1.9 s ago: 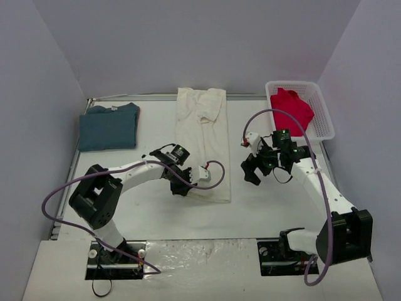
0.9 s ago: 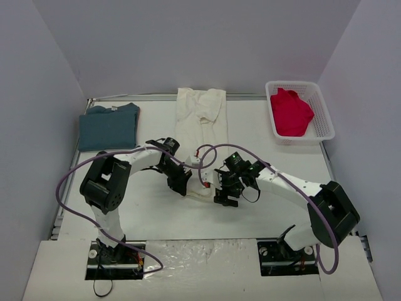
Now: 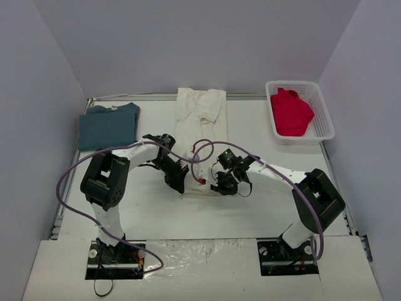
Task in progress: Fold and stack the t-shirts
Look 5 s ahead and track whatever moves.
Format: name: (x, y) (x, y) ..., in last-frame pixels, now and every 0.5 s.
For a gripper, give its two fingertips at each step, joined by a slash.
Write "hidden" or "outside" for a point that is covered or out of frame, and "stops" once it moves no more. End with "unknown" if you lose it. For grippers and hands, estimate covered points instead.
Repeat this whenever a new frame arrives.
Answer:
robot's left gripper: (183, 193)/(183, 193) (177, 190)/(177, 190) (178, 188)/(178, 188) (181, 183)/(181, 183) (182, 177)/(182, 177) (184, 165)/(184, 165) (186, 153)/(186, 153) (189, 142)/(189, 142) (180, 138)/(181, 150) (167, 153)/(170, 173) (172, 165)/(174, 186)
robot's right gripper: (223, 195)/(223, 194) (224, 191)/(224, 191) (227, 194)/(227, 194) (228, 197)/(228, 197) (229, 180)/(229, 180) (228, 170)/(228, 170) (229, 159)/(229, 159) (228, 151)/(228, 151) (228, 154)/(229, 144) (239, 152)/(245, 139) (244, 172)/(255, 161)

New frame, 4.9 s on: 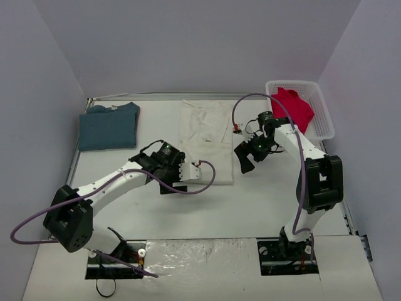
cream white t-shirt: (206, 143) (206, 143) (206, 143) (203, 149) (201, 155) (200, 156) (200, 157) (200, 158) (200, 159) (201, 165) (201, 165)
robot's left gripper: (171, 167)/(172, 188) (177, 165)/(179, 185) (182, 175)/(182, 176) (182, 185)/(182, 185) (180, 188)/(180, 188) (177, 192)/(177, 192) (178, 193)/(178, 193) (178, 193)/(178, 193) (175, 193)/(175, 193) (174, 194)/(174, 194) (173, 186)/(173, 186)
robot's right gripper: (243, 172)/(253, 161) (249, 169)/(261, 160) (249, 169)/(261, 160) (248, 172)/(255, 161) (230, 187)/(231, 176) (224, 203)/(223, 193) (222, 200)/(222, 200) (223, 201)/(223, 200) (227, 196)/(227, 196) (232, 196)/(232, 196) (232, 179)/(232, 179)

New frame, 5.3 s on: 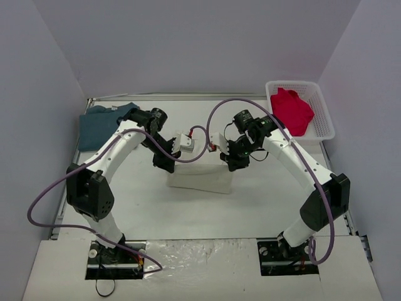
cream white t-shirt: (200, 164) (199, 161) (199, 158) (200, 157) stops
robot's left gripper: (173, 173)/(173, 173) (173, 152)/(173, 152) (179, 141)/(179, 141) (181, 142)/(181, 142) (176, 143)/(177, 148) (172, 145)/(174, 153) (119, 127)/(135, 137) (100, 150)/(121, 155) (99, 151)/(120, 157) (95, 149)/(117, 154) (92, 154)/(113, 154)
robot's right gripper: (230, 170)/(230, 170) (226, 153)/(226, 153) (229, 143)/(229, 143) (228, 144)/(228, 144) (231, 146)/(231, 146) (227, 141)/(231, 129) (222, 130)/(233, 112) (200, 148)/(207, 128) (204, 153)/(205, 137) (195, 148)/(199, 130) (188, 157)/(194, 137)

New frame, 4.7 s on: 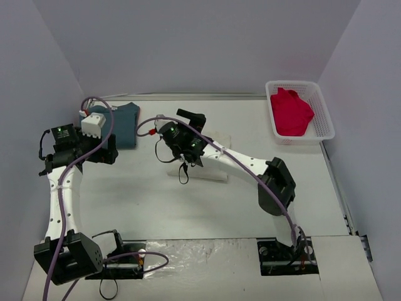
cream white t-shirt: (202, 156) (202, 156) (201, 156) (201, 156) (200, 157) (198, 159) (198, 160) (198, 160) (188, 150) (170, 128) (152, 125)
robot's left gripper: (96, 150)/(117, 154) (89, 155)/(109, 153) (90, 156)/(110, 154) (99, 159)/(116, 156) (129, 162)/(139, 155) (154, 164)/(160, 151) (176, 164)/(182, 152) (186, 164)/(186, 163) (178, 154)/(178, 153) (162, 118)/(162, 118) (142, 117)/(143, 117)
robot's right gripper: (193, 136)/(201, 116) (186, 174)/(189, 154) (181, 188)/(183, 172) (183, 175)/(183, 175) (183, 169)/(183, 168) (182, 172)/(182, 172) (183, 173)/(183, 173) (188, 181)/(187, 168) (250, 163)/(257, 147) (238, 184)/(245, 167) (235, 190)/(241, 176)

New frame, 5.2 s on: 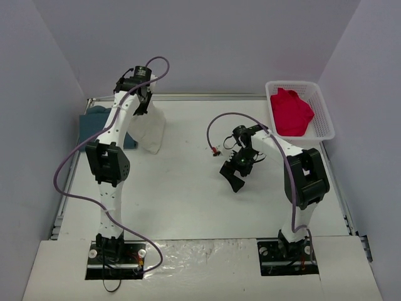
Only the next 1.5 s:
cream white t-shirt: (147, 125) (133, 121) (126, 122) (118, 126)
robot's left gripper: (137, 113)/(138, 113) (124, 104)/(125, 105) (113, 110)/(114, 111) (86, 117)/(99, 121)

